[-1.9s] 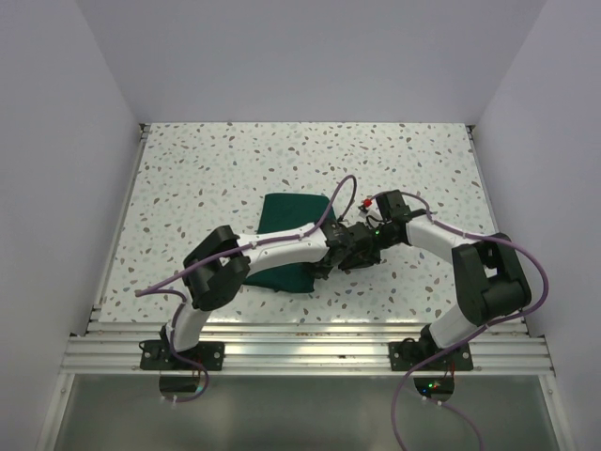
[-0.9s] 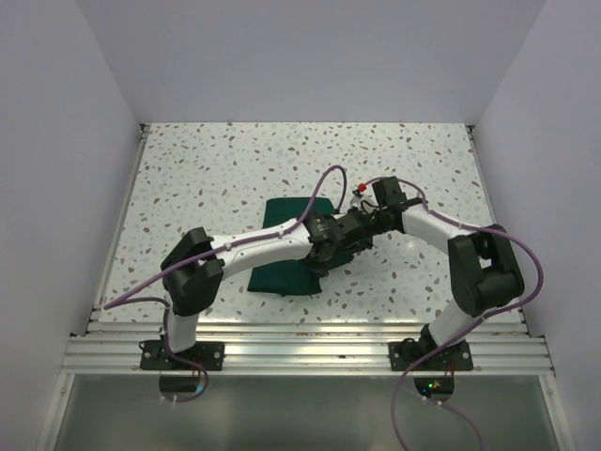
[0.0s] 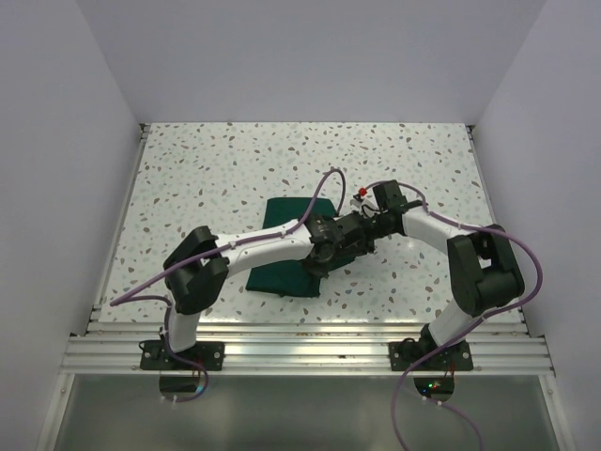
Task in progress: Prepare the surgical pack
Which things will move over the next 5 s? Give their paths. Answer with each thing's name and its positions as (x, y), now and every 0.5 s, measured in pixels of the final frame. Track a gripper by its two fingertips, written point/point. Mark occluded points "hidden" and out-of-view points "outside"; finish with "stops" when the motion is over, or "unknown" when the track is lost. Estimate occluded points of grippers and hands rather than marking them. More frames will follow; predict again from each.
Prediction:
robot's left gripper: (312, 272)/(315, 274) (309, 271)/(320, 278) (314, 274)/(314, 274) (316, 265)/(316, 265) (313, 265)/(314, 265) (314, 261)/(314, 261) (315, 264)/(315, 264) (314, 265)/(314, 265) (315, 266)/(315, 266) (309, 271)/(320, 277) (287, 251)/(306, 255)
robot's right gripper: (332, 255)/(334, 256) (333, 258)/(335, 259) (334, 260)/(336, 261) (332, 257)/(333, 257) (323, 252)/(324, 253) (304, 251)/(304, 251) (311, 245)/(311, 245) (335, 232)/(335, 232) (317, 228)/(317, 228) (311, 226)/(311, 226) (334, 232)/(334, 232)

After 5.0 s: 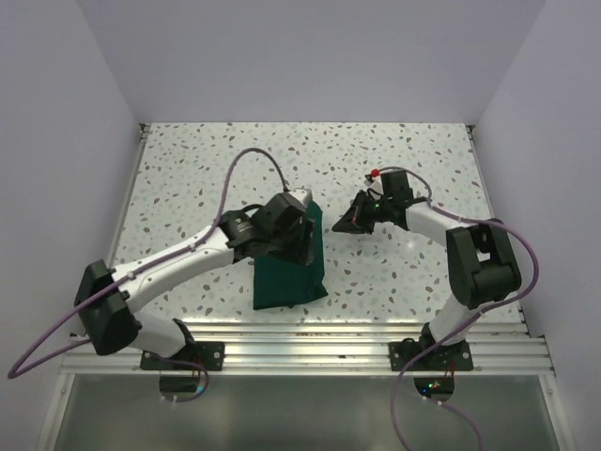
folded green surgical drape: (288, 256) (288, 256) (300, 247) (300, 246) (299, 245) (299, 245) (299, 245) (301, 245) (304, 245) (305, 243) (306, 228)
robot's left gripper: (291, 254)/(312, 258) (249, 254)/(255, 253) (269, 235)/(273, 235) (262, 203)/(275, 202) (313, 242)/(322, 244) (328, 257)/(335, 258) (320, 277)/(327, 277) (314, 287)/(320, 288) (312, 279)/(320, 280) (300, 295)/(307, 295) (289, 280)/(295, 279)
robot's right gripper: (333, 229)/(333, 229) (333, 269)/(334, 269) (322, 280)/(322, 280) (326, 272)/(327, 273) (347, 239)/(347, 239) (342, 221)/(342, 221) (329, 221)/(329, 221) (337, 228)/(337, 228) (336, 220)/(336, 220) (335, 243)/(335, 243) (334, 241)/(334, 241)

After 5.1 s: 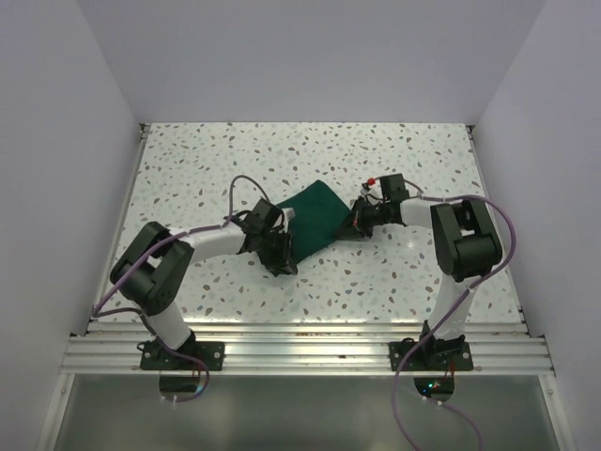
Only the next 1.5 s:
robot's left gripper: (289, 271)/(296, 271) (278, 261)/(291, 261) (263, 241)/(290, 238) (262, 251)/(287, 244)
robot's right gripper: (334, 235)/(334, 235) (341, 220)/(341, 220) (344, 234)/(358, 242) (341, 239)/(362, 251)

